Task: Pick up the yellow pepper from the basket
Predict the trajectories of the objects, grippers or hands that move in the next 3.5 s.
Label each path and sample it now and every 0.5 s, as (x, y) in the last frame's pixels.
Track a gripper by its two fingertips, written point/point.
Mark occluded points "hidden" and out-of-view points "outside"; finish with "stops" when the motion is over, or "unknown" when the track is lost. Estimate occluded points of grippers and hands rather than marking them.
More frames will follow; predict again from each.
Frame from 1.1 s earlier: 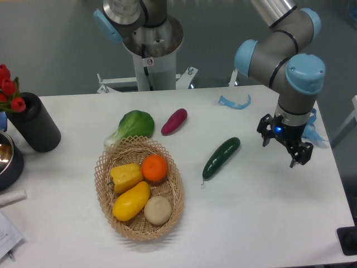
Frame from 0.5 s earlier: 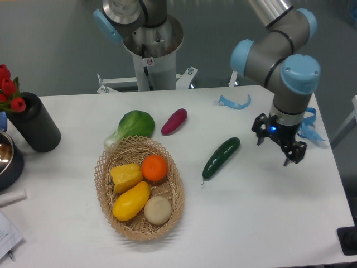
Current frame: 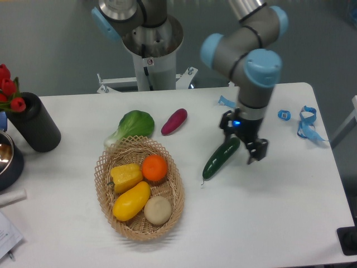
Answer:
yellow bell pepper: (126, 178) (126, 178) (126, 178) (126, 178) (126, 178) (126, 177) (184, 169) (242, 162)
oval wicker basket: (139, 188) (139, 188) (139, 188) (139, 188) (139, 188) (139, 188) (142, 186) (145, 183)
round orange: (155, 167) (155, 167) (155, 167) (155, 167) (155, 167) (155, 167) (157, 164) (160, 160)
gripper: (252, 159)/(230, 140) (195, 173)/(175, 153) (141, 179)/(125, 156) (132, 184)/(118, 160) (130, 185)/(116, 161) (125, 178)/(123, 175) (155, 159)/(154, 158) (241, 156)/(239, 155)

